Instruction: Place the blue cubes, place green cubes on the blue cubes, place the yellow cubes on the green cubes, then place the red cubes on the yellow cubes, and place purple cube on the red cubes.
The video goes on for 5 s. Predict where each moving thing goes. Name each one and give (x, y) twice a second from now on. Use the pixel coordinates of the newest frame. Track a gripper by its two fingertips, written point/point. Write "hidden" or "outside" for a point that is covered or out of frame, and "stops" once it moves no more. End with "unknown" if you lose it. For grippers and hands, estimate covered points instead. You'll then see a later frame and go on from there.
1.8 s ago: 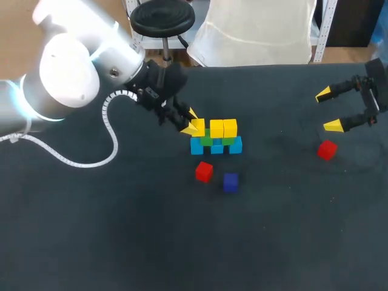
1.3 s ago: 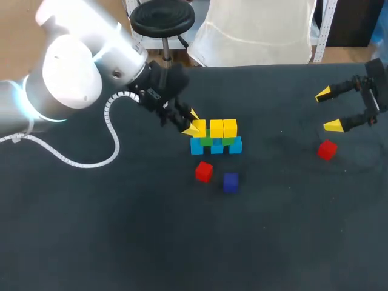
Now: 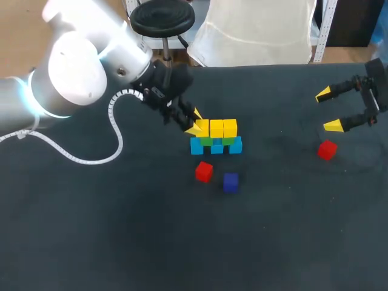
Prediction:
robot's left gripper: (200, 123)/(199, 131) (200, 123)/(199, 131) (200, 123)/(200, 131) (201, 120)/(200, 134) (184, 114)/(183, 129) (185, 126)/(185, 127) (192, 127)/(192, 127) (194, 127)/(194, 127) (183, 121)/(183, 124) (171, 115)/(168, 139) (186, 142)/(169, 172)

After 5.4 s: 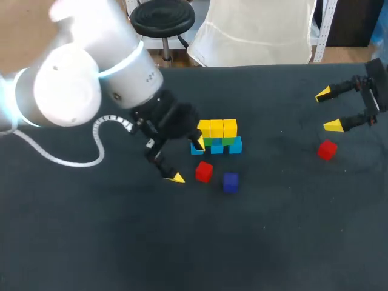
red cube: (204, 172) (204, 172) (204, 172) (205, 171) (204, 164) (201, 135) (209, 114) (215, 117) (213, 119) stops
robot's left gripper: (201, 150)/(183, 180) (209, 156)/(190, 182) (207, 159)/(192, 182) (205, 165)/(198, 175) (204, 158)/(199, 166) (197, 124)/(194, 134) (207, 106)/(208, 116) (209, 108)/(210, 118) (206, 110)/(207, 120) (206, 114)/(206, 123) (205, 114)/(206, 123)

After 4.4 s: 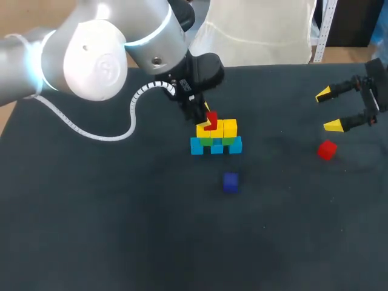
robot's left gripper: (206, 113)/(206, 123) (205, 114)/(206, 123) (206, 113)/(206, 122) (205, 111)/(205, 120) (204, 110)/(204, 118) (205, 109)/(205, 117) (206, 110)/(206, 118) (206, 111)/(206, 119) (206, 106)/(206, 124) (192, 89)/(194, 115) (156, 87)/(161, 114)

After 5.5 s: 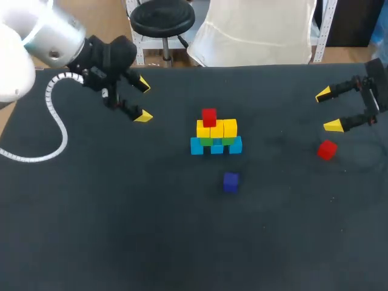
red cube: (327, 150) (327, 150) (327, 150) (327, 150) (327, 150) (327, 150) (323, 140) (300, 129) (274, 119) (247, 109) (238, 113)
robot's right gripper: (324, 126)/(317, 100) (330, 133)/(320, 106) (350, 142)/(325, 115) (341, 156)/(311, 133) (344, 155)/(315, 132) (337, 152)/(324, 141) (329, 144)/(320, 135) (317, 116)/(313, 108) (276, 105)/(274, 95) (251, 111)/(250, 101) (243, 114)/(242, 104)

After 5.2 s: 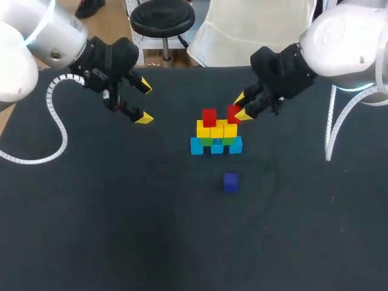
red cube: (234, 115) (227, 117) (225, 118) stops
robot's right gripper: (238, 117)/(237, 107) (231, 119)/(230, 110) (229, 120)/(228, 111) (227, 119)/(227, 110) (227, 120)/(226, 111) (227, 122)/(226, 110) (238, 117)/(237, 90) (262, 140)/(266, 112) (249, 181)/(252, 149) (240, 193)/(243, 163) (235, 196)/(238, 169)

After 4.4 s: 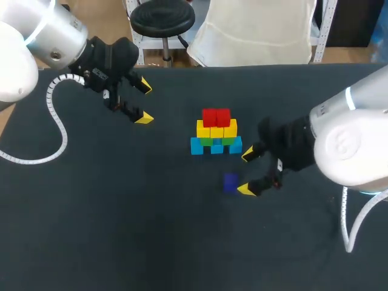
purple cube: (230, 182) (230, 184) (230, 185) (234, 176) (244, 142) (243, 121) (230, 115) (218, 110) stops
robot's right gripper: (241, 190)/(245, 160) (235, 197)/(239, 167) (236, 189)/(237, 180) (238, 179)/(240, 169) (254, 145)/(253, 135) (250, 113)/(247, 103) (229, 112)/(226, 103) (226, 112)/(222, 104) stops

